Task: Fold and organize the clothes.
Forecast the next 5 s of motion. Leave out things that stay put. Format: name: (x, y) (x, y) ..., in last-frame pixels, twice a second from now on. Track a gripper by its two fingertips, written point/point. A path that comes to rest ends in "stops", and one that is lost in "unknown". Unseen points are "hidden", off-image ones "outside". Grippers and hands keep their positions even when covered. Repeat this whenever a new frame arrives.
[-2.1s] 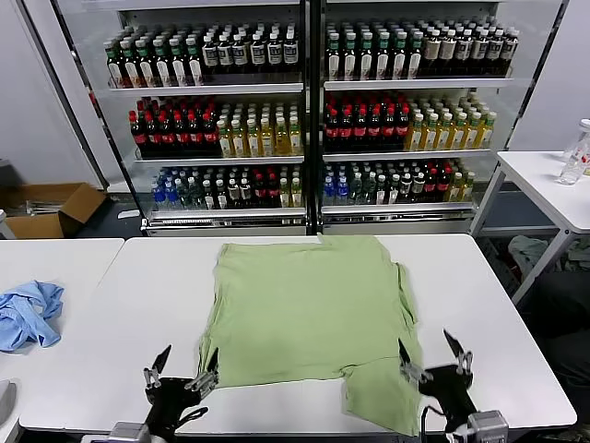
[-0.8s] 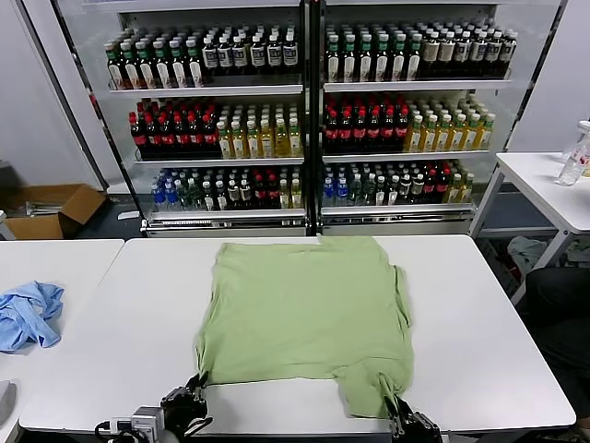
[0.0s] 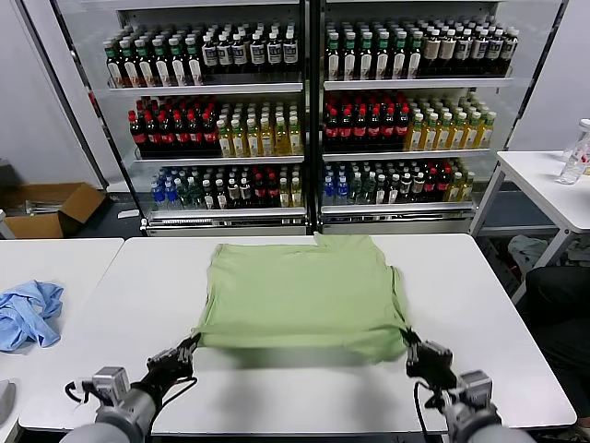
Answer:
light green shirt: (305, 296) (303, 289) (302, 288) (302, 288) (302, 292) (299, 309) (296, 332) stops
robot's left gripper: (200, 328)/(202, 328) (209, 299)/(211, 299) (193, 305)/(213, 306) (194, 320)/(216, 321) (205, 326)/(208, 326) (192, 352)/(194, 352) (154, 357)/(173, 356) (159, 319)/(195, 316) (177, 292)/(208, 288) (191, 288)/(214, 284) (209, 295)/(213, 294)
robot's right gripper: (398, 310)/(396, 311) (391, 291)/(387, 292) (410, 297)/(386, 306) (406, 322)/(380, 329) (390, 334)/(384, 336) (394, 359)/(391, 360) (416, 341)/(393, 350) (400, 286)/(366, 294) (375, 248)/(345, 254) (361, 261)/(342, 265) (351, 268)/(348, 268)

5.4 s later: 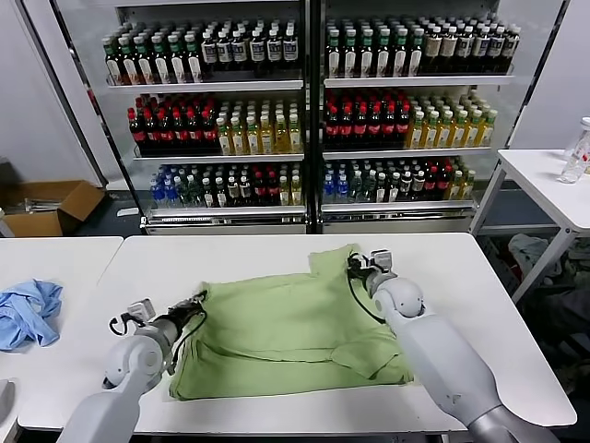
light green shirt: (296, 332) (299, 329) (301, 345) (303, 350) (279, 348) (238, 343) (209, 339) (232, 336) (239, 338) stops
robot's left gripper: (205, 288)/(206, 288) (195, 289)/(196, 288) (200, 314)/(202, 314) (196, 323)/(212, 322) (206, 337)/(220, 338) (187, 340)/(190, 340) (104, 292)/(106, 291) (208, 281)/(209, 280) (249, 288)/(265, 287) (192, 306)/(226, 304) (185, 328)/(215, 323)
robot's right gripper: (353, 256)/(351, 256) (382, 262)/(380, 263) (402, 312)/(400, 313) (414, 337)/(394, 341) (425, 340)/(387, 346) (429, 331)/(392, 336) (421, 323)/(384, 330) (407, 322)/(371, 330) stops

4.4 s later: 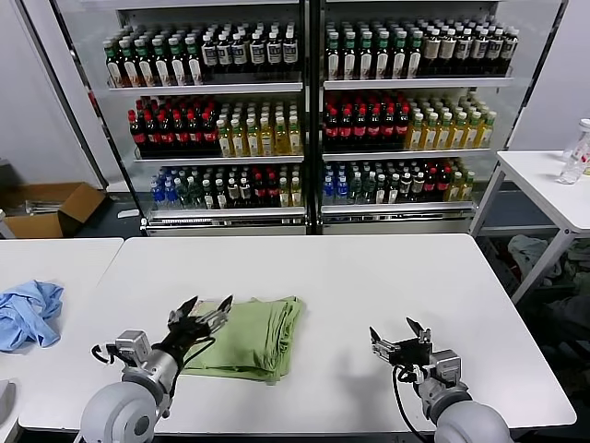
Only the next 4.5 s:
light green shirt: (240, 339) (240, 339) (246, 339) (199, 330) (156, 323) (161, 318) (234, 316) (272, 314) (285, 310) (298, 306)
robot's left gripper: (199, 298)/(231, 297) (183, 325)/(215, 320) (205, 329)/(218, 323) (188, 311)/(188, 310) (87, 276)/(89, 275) (207, 289)/(209, 288) (300, 280)/(308, 278) (212, 273)/(242, 267) (127, 300)/(168, 289) (115, 304)/(158, 293)
robot's right gripper: (405, 323)/(369, 331) (404, 323)/(368, 331) (402, 322)/(366, 330) (405, 322)/(370, 330) (399, 314)/(363, 322) (404, 301)/(367, 311) (413, 288)/(374, 296) (362, 296)/(328, 302) (313, 308)/(293, 312) (339, 297)/(336, 298)

